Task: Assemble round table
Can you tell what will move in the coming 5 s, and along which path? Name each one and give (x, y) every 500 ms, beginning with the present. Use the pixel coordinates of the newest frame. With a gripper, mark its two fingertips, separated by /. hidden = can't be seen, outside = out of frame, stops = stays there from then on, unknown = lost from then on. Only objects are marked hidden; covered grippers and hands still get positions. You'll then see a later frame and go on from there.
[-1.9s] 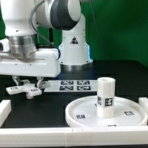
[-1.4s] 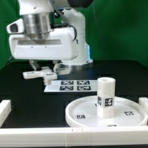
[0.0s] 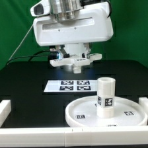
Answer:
white cross-shaped table base: (76, 61) (90, 55) (101, 55) (105, 63) (104, 69) (103, 72) (104, 73) (104, 74) (105, 74) (106, 75) (106, 75)
gripper: (68, 61)/(83, 60) (81, 56)/(98, 54) (94, 56)/(113, 54) (96, 64)/(115, 63) (95, 69)/(113, 67) (95, 72)/(113, 71) (96, 75)/(114, 74) (96, 75)/(114, 74) (96, 75)/(114, 74) (100, 74)/(113, 76) (105, 74)/(109, 78)

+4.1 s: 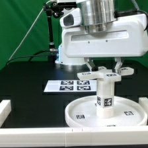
gripper: (96, 75)/(114, 75) (101, 74)/(112, 77) (105, 74)/(108, 78) (107, 74)/(106, 79) (111, 63)/(111, 67) (107, 64)/(116, 68) (103, 64)/(125, 65) (98, 66)/(127, 64) (97, 68)/(125, 64) (99, 70)/(119, 64) (101, 72)/(111, 65)

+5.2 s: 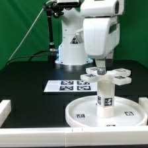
gripper: (103, 73)/(108, 66) (105, 77)/(108, 70) (105, 80)/(108, 72) (104, 79)/(106, 74) (100, 79)/(108, 74) (97, 78)/(112, 75) (95, 77)/(114, 76) (98, 76)/(116, 77) (100, 76)/(114, 78) (104, 75)/(110, 79) (104, 75)/(109, 80)

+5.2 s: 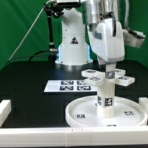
gripper: (104, 71)/(110, 76) (105, 64)/(113, 68) (100, 65)/(124, 66) (97, 67)/(125, 66) (97, 68)/(123, 65) (98, 69)/(118, 65) (105, 70)/(111, 65) (107, 71)/(102, 66) (110, 74)/(104, 68) (107, 77)/(102, 71) (108, 81)/(104, 74)

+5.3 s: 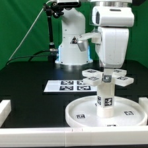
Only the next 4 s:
gripper: (107, 81)/(103, 75) (106, 80)/(104, 75) (101, 79)/(108, 75) (98, 79)/(111, 76) (96, 78)/(114, 77) (97, 77)/(115, 77) (98, 76)/(115, 78) (101, 76)/(112, 79) (99, 66)/(116, 70)

